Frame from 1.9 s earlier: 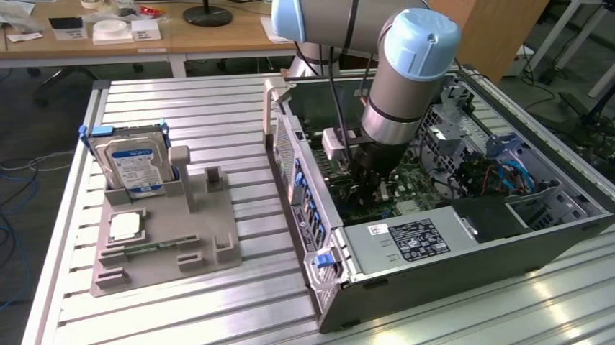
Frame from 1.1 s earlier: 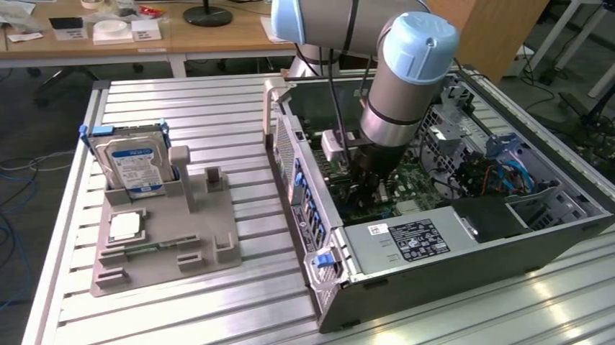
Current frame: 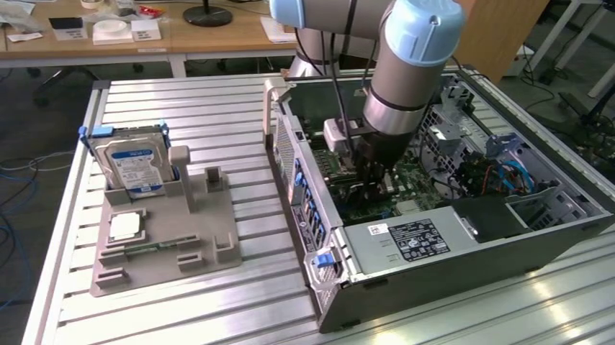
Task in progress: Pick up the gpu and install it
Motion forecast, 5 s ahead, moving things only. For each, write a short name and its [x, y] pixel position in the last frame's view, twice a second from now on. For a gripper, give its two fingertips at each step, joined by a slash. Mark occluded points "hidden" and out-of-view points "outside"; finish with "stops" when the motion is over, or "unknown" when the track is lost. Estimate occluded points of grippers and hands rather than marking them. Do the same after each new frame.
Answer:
gripper: [357, 191]/[361, 202] [359, 186]/[364, 197] [362, 180]/[367, 192] [365, 174]/[370, 186] [366, 175]/[370, 183] [368, 179]/[368, 179] stops

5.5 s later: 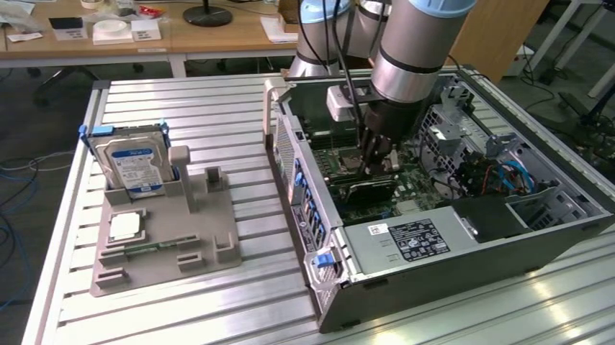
gripper: [362, 178]/[362, 178] [357, 179]/[357, 180] [354, 179]/[354, 179] [351, 179]/[351, 179] [348, 180]/[348, 180] [346, 183]/[346, 183] [343, 184]/[343, 184] [339, 185]/[339, 185] [339, 188]/[339, 188] [337, 191]/[337, 191] [334, 192]/[334, 192]

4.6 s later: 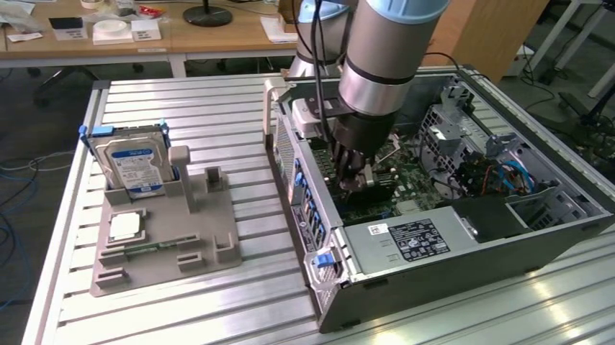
gripper: [337, 191]/[337, 191] [333, 193]/[333, 193] [330, 194]/[330, 194] [327, 196]/[327, 196] [325, 197]/[325, 197] [323, 195]/[323, 195] [323, 195]/[323, 195] [327, 194]/[327, 194] [331, 190]/[331, 190] [330, 186]/[330, 186] [330, 185]/[330, 185]

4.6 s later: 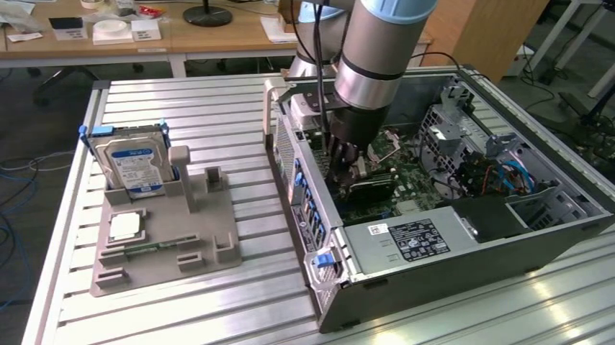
gripper: [330, 185]/[330, 185] [330, 185]/[330, 185] [329, 187]/[329, 187] [329, 188]/[329, 188] [330, 185]/[330, 185] [330, 182]/[330, 182] [332, 182]/[332, 182] [342, 181]/[343, 181] [354, 180]/[355, 180] [367, 178]/[367, 178] [376, 177]/[376, 177]

